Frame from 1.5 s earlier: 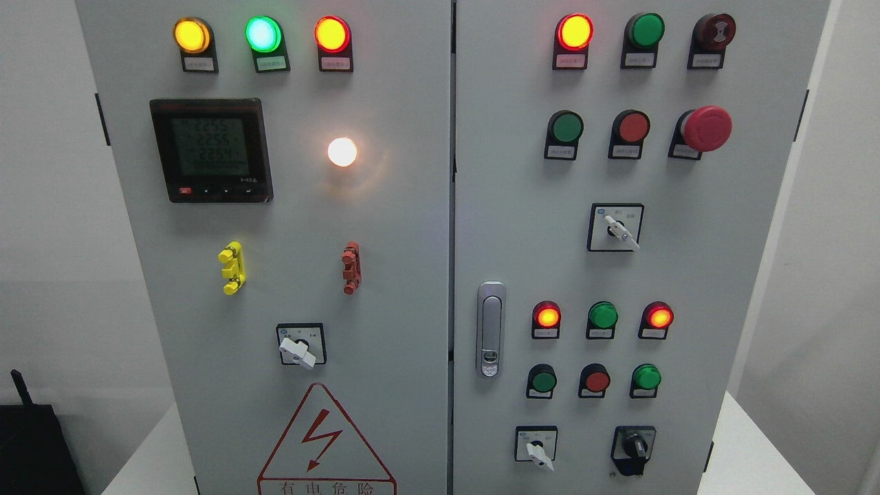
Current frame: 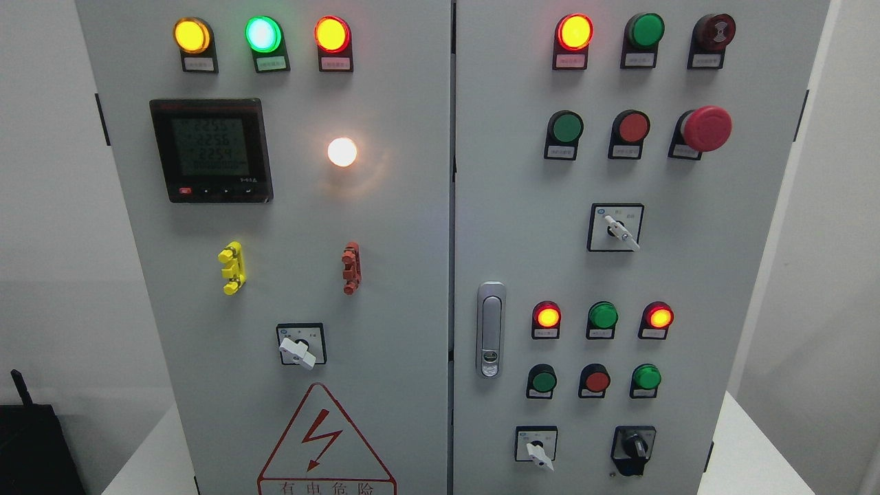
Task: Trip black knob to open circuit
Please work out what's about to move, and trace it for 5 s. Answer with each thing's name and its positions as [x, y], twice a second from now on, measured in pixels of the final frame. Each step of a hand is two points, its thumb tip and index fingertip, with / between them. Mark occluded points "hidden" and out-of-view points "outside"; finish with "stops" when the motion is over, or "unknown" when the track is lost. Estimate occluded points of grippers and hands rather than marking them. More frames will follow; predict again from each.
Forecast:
robot hand: outside outside outside [652, 494]/[655, 479] [649, 494]/[652, 472] [645, 494]/[647, 465] [641, 494]/[644, 464] stops

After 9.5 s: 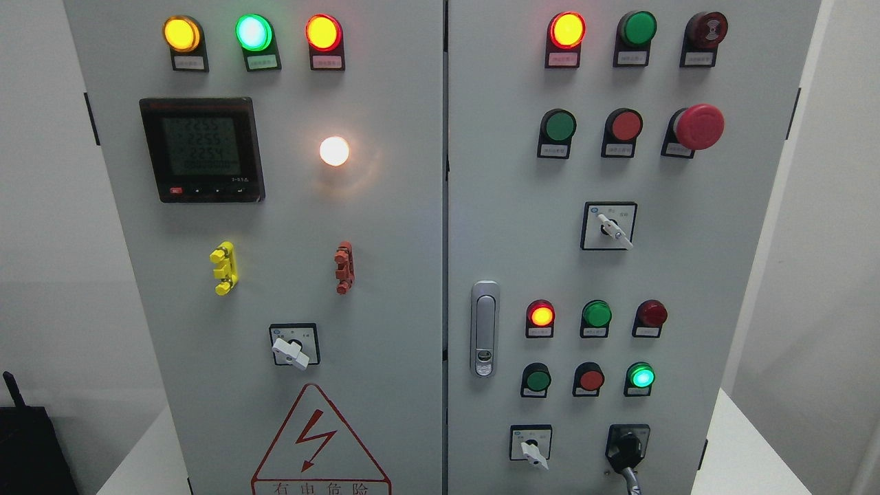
robot hand: [620, 494]/[626, 470] [623, 494]/[628, 470] [625, 494]/[631, 469] [631, 494]/[635, 468] [637, 494]/[640, 466] [642, 494]/[645, 465] [644, 494]/[647, 467] [650, 494]/[652, 470] [657, 494]/[660, 476] outside outside

